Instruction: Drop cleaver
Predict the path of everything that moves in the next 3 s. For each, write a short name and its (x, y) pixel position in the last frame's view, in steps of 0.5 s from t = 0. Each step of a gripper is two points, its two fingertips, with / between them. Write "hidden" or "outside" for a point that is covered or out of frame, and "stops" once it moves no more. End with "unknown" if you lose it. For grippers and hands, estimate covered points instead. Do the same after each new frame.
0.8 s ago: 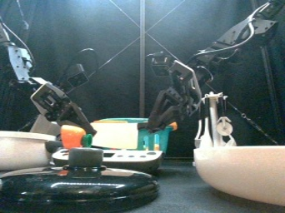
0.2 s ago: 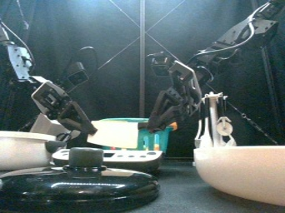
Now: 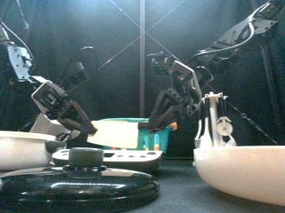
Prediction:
white toy cleaver with black handle: (118, 133) (118, 133) (126, 129) (134, 125) (157, 123) (193, 125) (209, 129)
left gripper: (96, 131)/(92, 134) (96, 131)/(92, 134) (97, 124)/(94, 128) (98, 117)/(97, 123) (99, 108)/(99, 115) (103, 99)/(102, 106) (106, 95)/(105, 103)
right gripper: (150, 130)/(147, 125) (150, 130)/(147, 125) (158, 126)/(155, 121) (166, 122)/(163, 117) (189, 119)/(186, 114) (228, 119)/(224, 114) (248, 121)/(243, 115)

